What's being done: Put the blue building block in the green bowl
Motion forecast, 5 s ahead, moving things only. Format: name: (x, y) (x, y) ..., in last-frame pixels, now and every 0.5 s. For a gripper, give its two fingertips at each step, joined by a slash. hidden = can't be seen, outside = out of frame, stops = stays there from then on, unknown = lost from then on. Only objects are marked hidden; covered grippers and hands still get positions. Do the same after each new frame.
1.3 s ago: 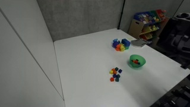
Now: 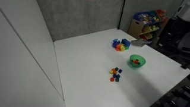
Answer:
small blue block: (120, 71) (120, 71) (120, 71) (120, 71) (120, 71) (120, 71) (120, 71) (120, 71) (121, 71) (122, 68) (124, 63)
gripper: (170, 46)/(160, 49) (156, 51)/(148, 54) (149, 56)/(142, 59) (141, 59)/(135, 62) (135, 63)/(129, 66) (130, 65)/(124, 69) (127, 66)/(121, 71) (125, 68)/(120, 72) (124, 70)/(121, 72) (123, 68)/(121, 69) (126, 61)/(124, 62)

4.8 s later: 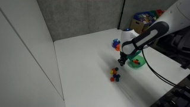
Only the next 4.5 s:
small blue block: (122, 64) (128, 62) (134, 59) (140, 59) (141, 64) stops
gripper: (124, 64)/(122, 65) (129, 57)/(127, 58) (137, 54)/(134, 55) (142, 58)/(139, 59) (143, 55)/(135, 57) (143, 51)/(135, 54) (148, 47)/(140, 49) (155, 43)/(146, 46) (162, 37)/(153, 40) (172, 38)/(163, 42)

